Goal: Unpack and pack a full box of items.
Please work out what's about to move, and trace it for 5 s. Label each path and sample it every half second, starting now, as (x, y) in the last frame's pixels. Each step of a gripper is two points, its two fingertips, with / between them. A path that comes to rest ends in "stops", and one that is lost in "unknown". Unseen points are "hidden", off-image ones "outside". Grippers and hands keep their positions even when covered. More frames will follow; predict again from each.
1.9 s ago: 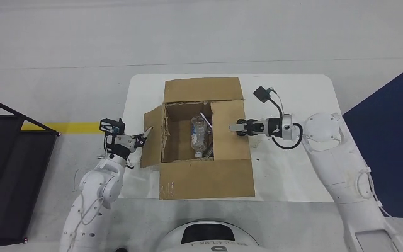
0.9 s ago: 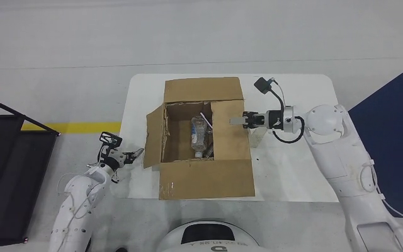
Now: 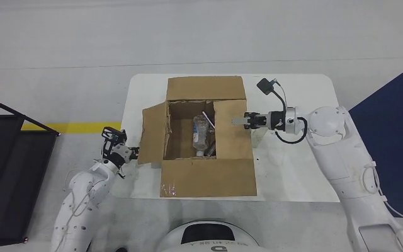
robot's left gripper: (123, 131)/(152, 144) (126, 113)/(155, 131) (148, 116)/(176, 138) (148, 114)/(178, 135) (151, 115)/(180, 138) (151, 115)/(180, 138) (151, 115)/(180, 138) (146, 108)/(175, 131) (144, 120)/(169, 147) (154, 144)/(168, 180) (138, 138)/(154, 172)
robot's right gripper: (230, 121)/(242, 120) (230, 121)/(242, 120) (230, 121)/(242, 120) (230, 121)/(242, 120) (242, 97)/(249, 106) (240, 72)/(249, 92) (247, 66)/(241, 86) (254, 73)/(243, 89) (246, 86)/(239, 98) (244, 87)/(237, 100) (244, 87)/(238, 101)

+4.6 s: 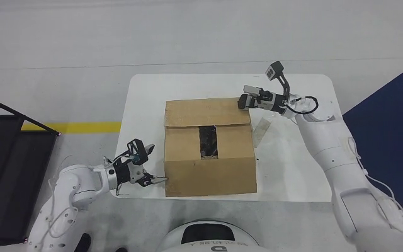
robot's left gripper: (153, 144)/(167, 180) (138, 140)/(153, 175) (145, 133)/(165, 167) (146, 129)/(167, 161) (152, 140)/(168, 176) (153, 123)/(176, 157) (141, 109)/(171, 137) (150, 104)/(180, 130) (153, 105)/(183, 129) (145, 102)/(177, 123) (145, 102)/(177, 123)
robot's right gripper: (243, 87)/(237, 100) (243, 87)/(237, 101) (243, 87)/(237, 101) (243, 87)/(237, 101) (243, 87)/(237, 101) (243, 87)/(237, 101) (243, 87)/(237, 101) (243, 87)/(237, 101) (243, 87)/(237, 101) (264, 89)/(256, 102) (288, 97)/(271, 109)

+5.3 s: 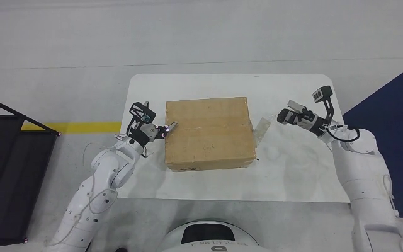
clear tape strip: (261, 132) (261, 132) (261, 131) (261, 127) (260, 115) (260, 110) (257, 111) (248, 113) (243, 117) (237, 122) (232, 128)
robot's right gripper: (289, 101)/(278, 113) (270, 127)/(272, 123) (261, 143)/(279, 126) (247, 141)/(267, 126) (251, 116)/(270, 110) (250, 114)/(276, 107) (214, 128)/(248, 112) (184, 135)/(219, 112) (215, 114)/(250, 97) (208, 142)/(238, 120) (232, 113)/(261, 105)

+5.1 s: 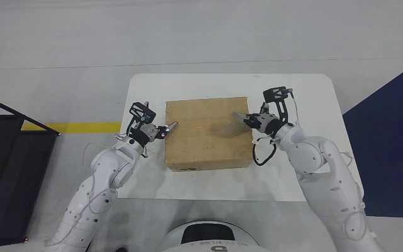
clear tape strip: (231, 129) (230, 131) (227, 134) (221, 137) (214, 140) (217, 138) (219, 133) (217, 123) (210, 118) stops
robot's left gripper: (145, 102)/(177, 123) (145, 102)/(177, 123) (145, 102)/(177, 123) (145, 102)/(177, 123) (145, 102)/(177, 123) (145, 102)/(177, 123) (145, 102)/(177, 123) (145, 102)/(177, 123) (145, 102)/(177, 123) (145, 102)/(177, 123) (114, 83)/(157, 98)
robot's right gripper: (231, 113)/(259, 106) (229, 115)/(254, 110) (219, 132)/(245, 122) (198, 155)/(226, 138) (142, 173)/(169, 131) (200, 127)/(236, 101) (205, 132)/(236, 105) (186, 110)/(223, 91) (159, 106)/(200, 84) (176, 100)/(212, 89) (252, 108)/(276, 116)

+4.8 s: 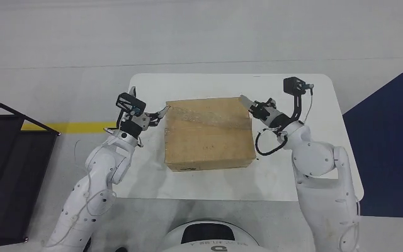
robot's left gripper: (131, 87)/(170, 107) (113, 99)/(146, 102) (124, 108)/(141, 101) (151, 109)/(164, 102) (158, 100)/(160, 100) (154, 109)/(158, 108) (156, 111)/(168, 107) (166, 105)/(170, 103) (163, 102)/(163, 102) (159, 102)/(159, 102) (160, 115)/(160, 115)
robot's right gripper: (238, 97)/(263, 102) (242, 112)/(265, 118) (230, 119)/(255, 121) (230, 123)/(254, 124) (232, 123)/(256, 126) (228, 122)/(253, 124) (227, 123)/(252, 124) (226, 121)/(251, 122) (226, 120)/(252, 121) stops

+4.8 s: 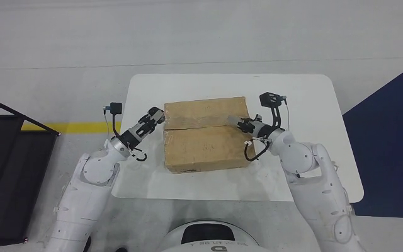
robot's left gripper: (163, 110)/(163, 110) (153, 114)/(154, 114) (158, 122)/(158, 122) (159, 129)/(159, 129) (162, 131)/(163, 131) stops
robot's right gripper: (226, 116)/(252, 119) (225, 116)/(251, 119) (225, 116)/(251, 118) (225, 116)/(251, 118) (225, 116)/(251, 118) (241, 104)/(257, 112) (248, 109)/(249, 117) (234, 112)/(240, 124) (217, 117)/(227, 128) (201, 115)/(213, 129) (185, 116)/(201, 130)

